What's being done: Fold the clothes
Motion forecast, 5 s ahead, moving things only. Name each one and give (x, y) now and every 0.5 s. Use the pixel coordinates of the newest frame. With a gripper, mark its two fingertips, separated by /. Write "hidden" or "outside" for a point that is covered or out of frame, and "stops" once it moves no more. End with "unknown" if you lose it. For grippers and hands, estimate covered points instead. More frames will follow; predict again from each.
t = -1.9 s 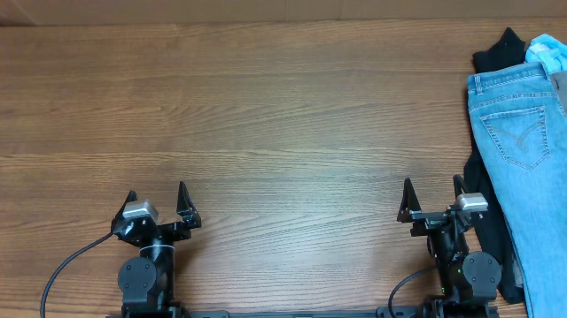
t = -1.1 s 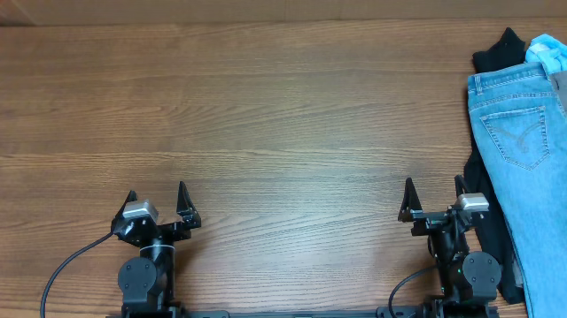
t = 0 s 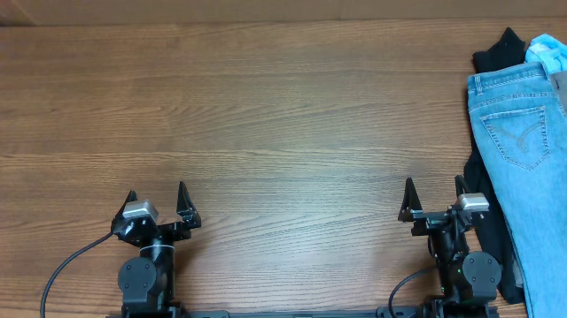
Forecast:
robot's right gripper: (408, 180)/(456, 177) (408, 180)/(456, 177) (408, 180)/(456, 177) (399, 183)/(444, 175) (390, 190)/(434, 168) (435, 104)/(490, 104) (435, 79)/(480, 85) (449, 102)/(491, 106) (463, 109)/(493, 110) (480, 110)/(497, 111) (483, 106)/(491, 106)

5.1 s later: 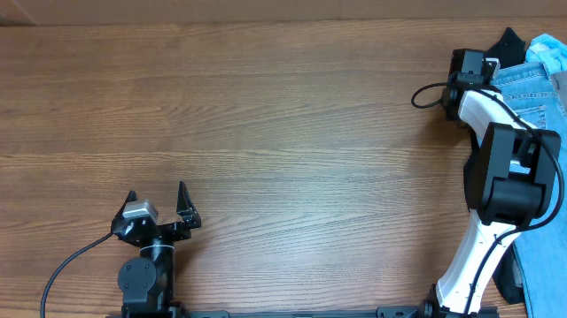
blue denim jeans: (531, 177) (532, 176) (542, 163) (489, 155) (381, 182) (316, 194) (287, 195) stops
robot's left gripper: (136, 193)/(182, 184) (136, 193)/(182, 184) (136, 193)/(182, 184) (136, 193)/(182, 184) (136, 193)/(182, 184) (136, 193)/(182, 184) (136, 193)/(182, 184) (136, 193)/(182, 184) (139, 190)/(185, 183) (143, 187)/(191, 185) (154, 173)/(200, 164)
robot's right gripper: (486, 106)/(489, 106) (490, 102)/(493, 102) (540, 60)/(543, 61) (442, 3)/(445, 4) (251, 50)/(253, 50) (179, 100)/(220, 94) (288, 28)/(342, 38) (327, 75)/(381, 85) (322, 86)/(375, 95) (320, 81)/(372, 90) (314, 92)/(364, 100)

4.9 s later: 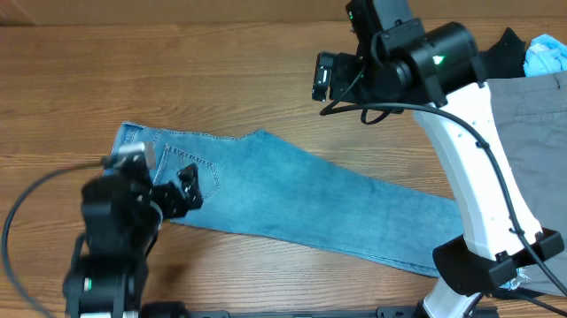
blue denim jeans: (283, 196) (283, 196) (283, 196) (283, 196) (278, 197) (226, 208) (220, 210) (214, 202) (213, 188) (217, 174) (216, 172)
robot's left gripper: (150, 174)/(196, 166) (127, 166)/(169, 145) (158, 174)/(173, 167) (172, 178)/(172, 178) (162, 182)/(162, 182) (101, 211)/(101, 210) (97, 215)/(97, 215) (98, 214)/(98, 214) (99, 206)/(99, 206) (98, 178)/(98, 178) (92, 179)/(99, 167)
robot's right gripper: (316, 88)/(366, 96) (315, 116)/(363, 122) (340, 130)/(346, 130) (376, 165)/(376, 165) (371, 197)/(372, 197) (365, 196)/(373, 199) (373, 220)/(375, 220) (369, 217)/(370, 218) (361, 171)/(362, 172) (393, 157)/(394, 159) (407, 139)/(416, 146)

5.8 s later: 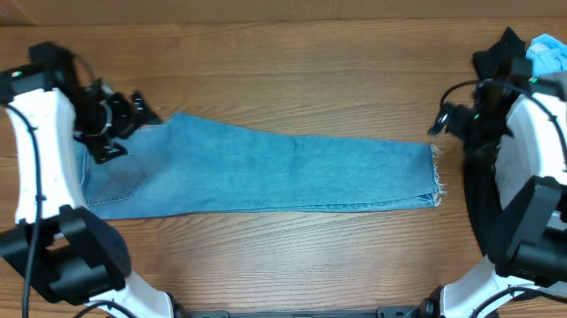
blue denim jeans: (215, 170) (215, 170) (215, 170) (214, 171) (219, 169) (212, 168) (199, 169) stops
robot's left gripper: (129, 152)/(163, 122) (164, 158)/(202, 138) (166, 165)/(204, 145) stops
robot's right gripper: (427, 134)/(463, 155) (411, 160)/(445, 179) (410, 171)/(434, 184) (410, 180)/(410, 180) (428, 168)/(428, 168) (379, 162)/(379, 162) (337, 166)/(338, 166) (312, 162)/(341, 171) (347, 161)/(369, 168) (353, 191)/(358, 192) (349, 182)/(359, 186)

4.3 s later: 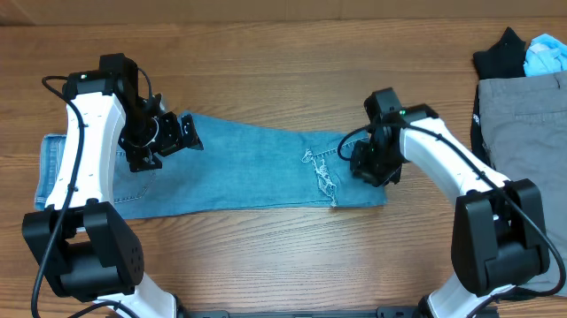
blue denim jeans: (202, 169) (202, 169) (202, 169) (202, 169) (204, 169) (222, 170) (232, 163) (228, 163) (223, 163) stops
robot's left gripper: (163, 166)/(202, 148) (163, 167)/(202, 149) (163, 167)/(202, 149) (163, 168)/(202, 150) (163, 168)/(202, 150) (163, 168)/(202, 150) (163, 168)/(202, 150) (163, 169)/(202, 152) (177, 160)/(214, 146) (293, 141)/(293, 141) (334, 143)/(335, 143)
robot's right gripper: (354, 179)/(363, 182) (350, 188)/(353, 189) (364, 141)/(403, 157) (352, 166)/(386, 174) (360, 177)/(362, 178) (385, 179)/(386, 179) (390, 146)/(390, 146) (314, 150)/(314, 150) (348, 148)/(348, 148) (353, 145)/(353, 145) (356, 145)/(356, 145)

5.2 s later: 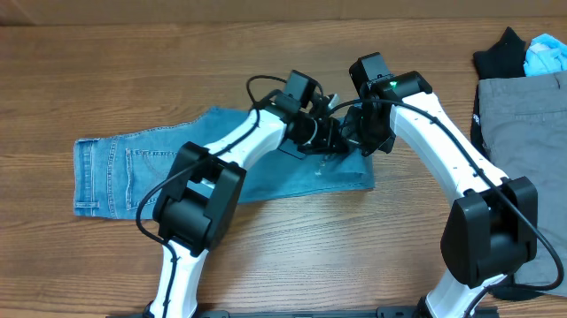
robot's left gripper: (347, 148)/(348, 148) (356, 157)/(358, 156) (354, 156)/(365, 153) (308, 143)/(342, 137) (258, 136)/(292, 125) (246, 143)/(279, 134) (245, 145)/(280, 136) (240, 152)/(276, 143) (236, 155)/(273, 146) (241, 148)/(278, 141) (237, 154)/(274, 147)
robot's right gripper: (355, 145)/(356, 145) (350, 141)/(350, 141) (348, 136)/(348, 136) (340, 127)/(340, 127) (316, 148)/(317, 148) (356, 147)/(356, 147) (368, 139)/(368, 139) (334, 147)/(342, 149) (287, 142)/(307, 149) (330, 104)/(361, 113) (316, 119)/(349, 126)

